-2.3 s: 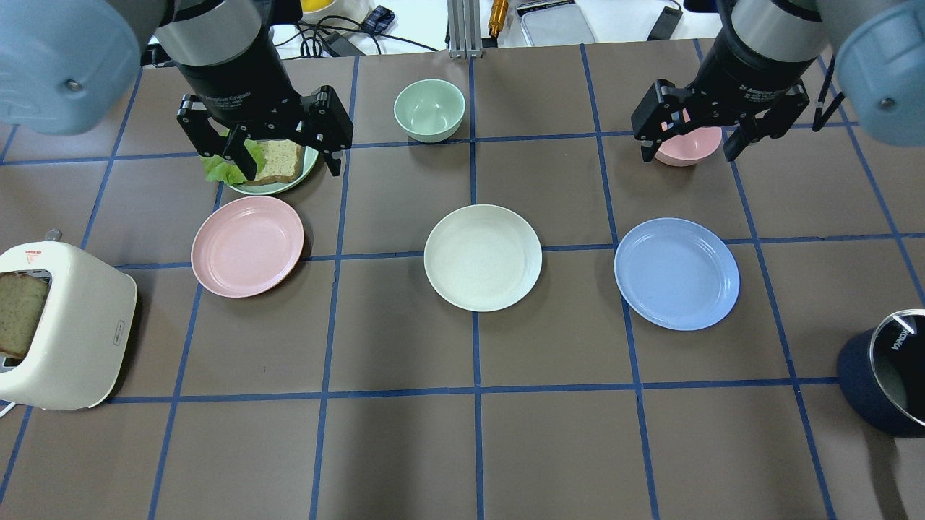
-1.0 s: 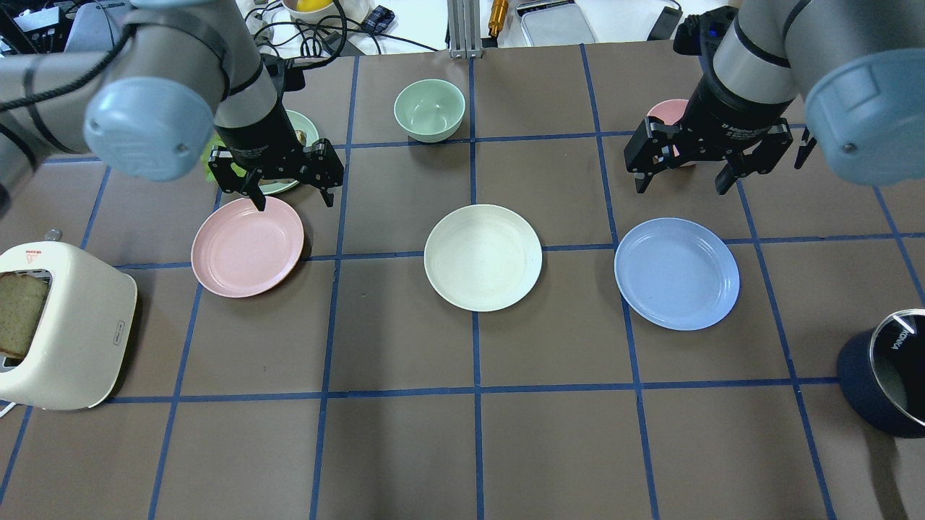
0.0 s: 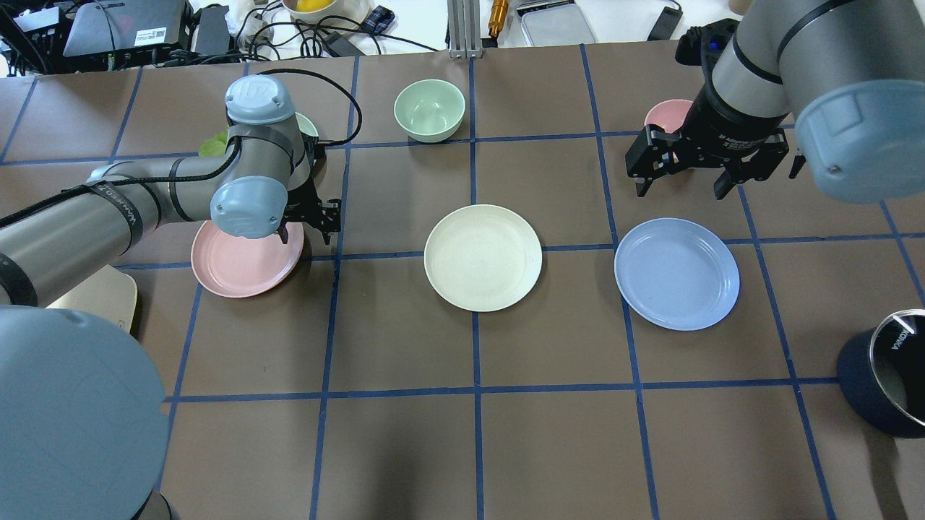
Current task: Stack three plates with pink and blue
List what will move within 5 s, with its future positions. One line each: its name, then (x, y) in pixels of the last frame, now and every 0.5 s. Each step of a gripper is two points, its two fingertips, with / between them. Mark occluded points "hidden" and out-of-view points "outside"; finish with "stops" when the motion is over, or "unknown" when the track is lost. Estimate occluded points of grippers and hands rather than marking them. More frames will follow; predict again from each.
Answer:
pink plate: (247, 247) (253, 245) (285, 233) (338, 222) (440, 220) (469, 237) (474, 252) (467, 262) (461, 267) stops
blue plate: (676, 273) (676, 273) (676, 273) (676, 273) (676, 273) (676, 273) (676, 273) (674, 273) (672, 269) (663, 256) (623, 243)
robot's left gripper: (284, 239)/(327, 239) (301, 240)/(315, 240) (324, 230)/(326, 230) (390, 202)/(392, 202) (496, 198)/(498, 197) (524, 215)/(526, 215) (529, 232)/(531, 232) (516, 254)/(519, 254) (495, 245)/(534, 239) (453, 201)/(509, 195) (367, 173)/(431, 170)
robot's right gripper: (642, 190)/(713, 193) (641, 190)/(712, 193) (642, 190)/(713, 193) (658, 196)/(728, 200) (726, 213)/(791, 219) (736, 246)/(791, 250) (719, 265)/(761, 269) (719, 274)/(736, 275) (723, 273)/(728, 273) (727, 246)/(730, 247) (708, 219)/(711, 220)

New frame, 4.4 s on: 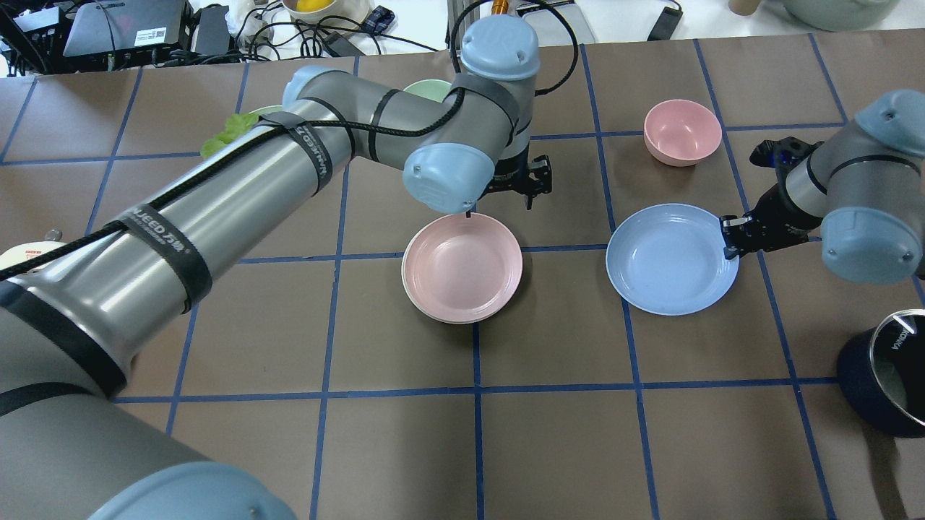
blue plate: (672, 259) (633, 246) (593, 234) (553, 229) (510, 243) (478, 256) (469, 262) stops
robot's left gripper: (467, 211)/(522, 204) (389, 179)/(451, 175) (314, 156)/(384, 151) (291, 163)/(364, 158) (282, 175)/(356, 169) (262, 187)/(337, 177) (255, 186)/(329, 175) stops
robot's right gripper: (729, 253)/(732, 254) (715, 226)/(718, 226) (673, 215)/(676, 215) (611, 223)/(614, 224) (566, 230)/(569, 231) (537, 250)/(540, 250) (524, 253)/(527, 254) (516, 243)/(532, 244) (542, 178)/(596, 177) (603, 133)/(671, 130) (645, 140)/(721, 140)

